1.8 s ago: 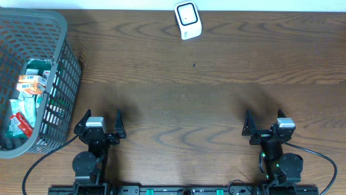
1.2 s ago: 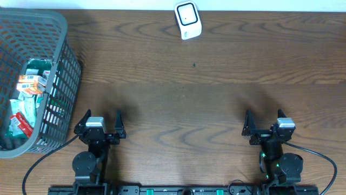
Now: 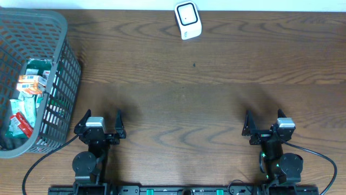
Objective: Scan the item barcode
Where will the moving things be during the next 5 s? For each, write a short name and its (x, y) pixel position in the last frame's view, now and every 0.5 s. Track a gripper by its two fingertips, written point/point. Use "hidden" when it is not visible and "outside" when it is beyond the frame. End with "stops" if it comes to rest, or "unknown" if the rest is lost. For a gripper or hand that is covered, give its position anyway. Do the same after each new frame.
robot's left gripper: (91, 111)/(118, 111) (91, 111)/(118, 111) (91, 111)/(118, 111) (91, 111)/(118, 111) (91, 111)/(118, 111) (91, 111)/(118, 111) (92, 110)/(119, 111) (98, 113)/(124, 115) (98, 105)/(127, 107) (83, 34)/(116, 33) (2, 52)/(22, 30)

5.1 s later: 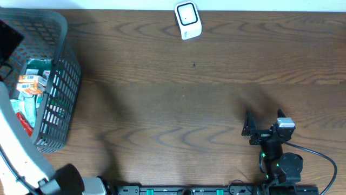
small orange box: (30, 88) (30, 88) (30, 88) (30, 88) (30, 89) (31, 91) (27, 87) (23, 82) (101, 66) (148, 83) (196, 99)
robot's left gripper: outside/(9, 35) (6, 82)/(16, 68) (21, 92)/(28, 79) (18, 92)/(24, 81) (22, 93)/(27, 83) (27, 99)/(33, 89) (23, 91)/(25, 85) outside (129, 68)/(137, 66) (183, 97)/(189, 98) (192, 95)/(198, 97)

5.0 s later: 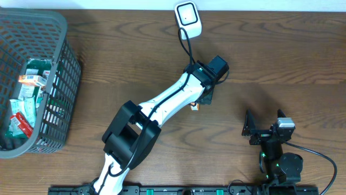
small orange box: (32, 80) (32, 80) (32, 80) (32, 80) (33, 80) (33, 80) (34, 80) hidden (85, 62) (123, 75) (170, 91)
robot's left gripper: (192, 95)/(198, 97) (192, 96)/(201, 98) (189, 88)/(205, 93) (96, 16)/(119, 7) outside/(5, 33) (11, 80)/(23, 65) (27, 88)/(35, 77) (19, 76)/(22, 72) (57, 52)/(62, 48) (156, 80)/(162, 80) (175, 91)/(180, 92)

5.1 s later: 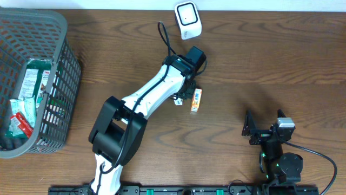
robot's left gripper: (176, 92)/(181, 93) (176, 95)/(182, 96) (175, 95)/(186, 98) (172, 86)/(187, 90) (78, 49)/(100, 42) (2, 98)/(16, 78) (17, 104)/(43, 89) (32, 107)/(58, 98) (46, 116)/(68, 109) (45, 113)/(66, 106) (45, 118)/(68, 110)

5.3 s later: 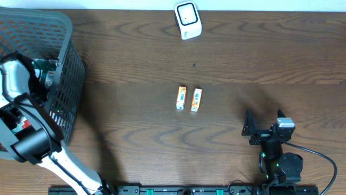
jar with green lid: hidden hidden hidden hidden (21, 76) (72, 73) (140, 93) (155, 97) (157, 98) stops
robot's left gripper: (45, 122)/(66, 111) (48, 122)/(62, 110) (49, 126)/(66, 112) (48, 121)/(61, 110) outside/(1, 56) (66, 69)/(89, 61) (139, 91)/(157, 91) (148, 98)/(164, 98) (153, 99)/(169, 99) (151, 100)/(172, 100) (72, 52)/(101, 42)

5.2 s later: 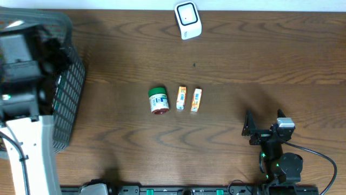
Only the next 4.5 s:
robot's left gripper: (29, 67)/(56, 50) (4, 98)/(29, 79) (25, 116)/(52, 104) (32, 120)/(58, 109) (27, 126)/(53, 116) (30, 124)/(56, 114) (32, 125)/(57, 115) (24, 132)/(48, 120) (18, 124)/(40, 113) (29, 116)/(31, 115)

